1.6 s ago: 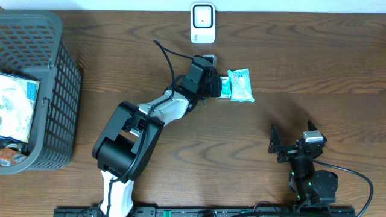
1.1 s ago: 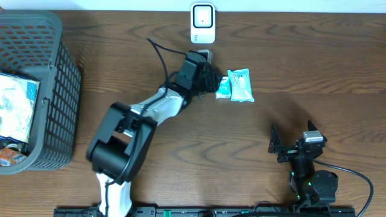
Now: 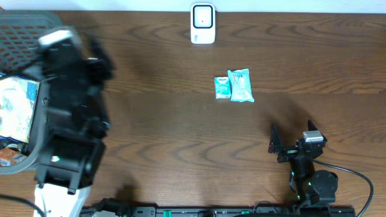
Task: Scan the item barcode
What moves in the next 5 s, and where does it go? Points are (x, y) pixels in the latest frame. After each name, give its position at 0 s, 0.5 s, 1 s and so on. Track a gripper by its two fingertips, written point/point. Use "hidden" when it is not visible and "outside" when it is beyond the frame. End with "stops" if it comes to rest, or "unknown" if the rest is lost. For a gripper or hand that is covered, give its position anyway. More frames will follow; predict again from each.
large white and blue snack bag: (16, 107) (16, 107) (16, 107) (16, 107) (16, 107) (16, 107) (15, 105) (13, 102) (11, 103) (5, 69) (27, 37)
small orange tissue pack: (11, 157) hidden hidden hidden hidden hidden hidden (17, 157) hidden (19, 157) (19, 157)
robot's left gripper: (54, 45)/(83, 33) outside outside outside/(15, 89) outside/(28, 96) (8, 112)/(42, 108) (5, 110)/(40, 109) (8, 107)/(40, 109) (26, 111)/(29, 112) (12, 83)/(14, 83) (10, 45)/(12, 44)

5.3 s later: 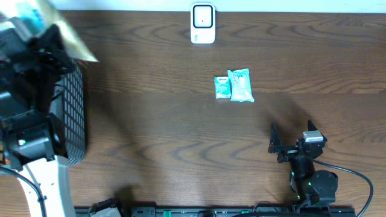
large white and blue snack bag: (53, 29) (131, 47) (188, 72) (204, 83) stops
small orange tissue pack: (19, 157) (19, 157) (19, 157) (19, 157) (19, 157) (19, 157) (17, 158) (12, 160) (8, 162) stops
dark green box with round label: hidden (27, 151) (27, 151) (27, 151) (27, 151) (27, 151) (24, 152) (17, 153) (12, 154) stops
robot's left gripper: (57, 28)/(59, 27) (143, 54)/(144, 54) (192, 73)/(194, 73) (191, 74)/(204, 75) (157, 80)/(158, 80) (103, 108)/(104, 108) (72, 109)/(73, 109) (57, 114)/(59, 113) (53, 107)/(59, 104) (56, 76)/(77, 65) outside/(30, 43)

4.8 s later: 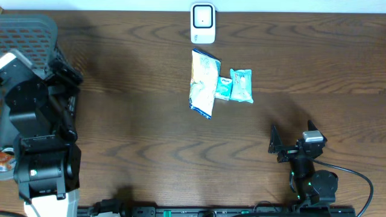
dark green box with round label: (12, 154) (12, 154) (12, 154) (12, 154) hidden hidden hidden hidden hidden (8, 162) (8, 162)
robot's left gripper: (24, 76)/(54, 54) outside outside outside outside/(11, 132) outside/(19, 139) outside/(14, 141) outside/(6, 153) (3, 165)/(5, 162) outside outside

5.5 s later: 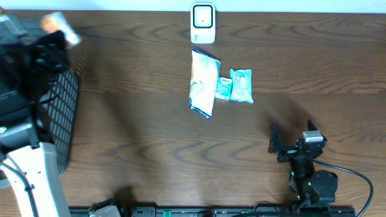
small orange tissue pack: (60, 30) (131, 42) (157, 63) (166, 75) (168, 78) (166, 86) stops
robot's left gripper: (64, 35)/(66, 34) (131, 45)/(133, 45) (165, 65)/(167, 65) (162, 76)/(163, 76) (169, 79)/(171, 79) (163, 77)/(173, 77) (160, 64)/(171, 64) (78, 31)/(99, 28) outside/(14, 43) outside/(10, 88) outside/(12, 113)

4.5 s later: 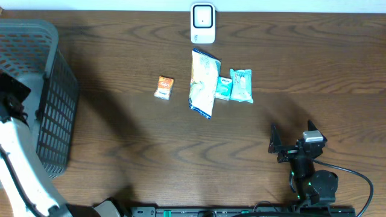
robot's left gripper: outside/(10, 88) outside/(12, 113) outside/(4, 136) outside/(3, 136) outside/(14, 140) outside/(14, 142) (4, 162)/(13, 151) (7, 158)/(10, 153) (18, 135)/(21, 131) (28, 113)/(42, 99) (13, 128)/(33, 107)

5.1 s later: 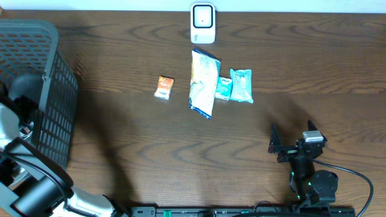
dark green box with round label: (24, 130) (22, 132) (22, 132) (22, 132) hidden (75, 25) (106, 41) (159, 68) (181, 78) (180, 74) (178, 71)
robot's left gripper: (12, 133)/(32, 112) (18, 139)/(36, 118) (22, 141)/(40, 121) (24, 137)/(36, 123) outside/(5, 81) (23, 47)/(31, 34) (129, 38)/(146, 37) (162, 74)/(179, 73) (170, 80)/(185, 80) (163, 72)/(187, 72) (160, 58)/(187, 58)

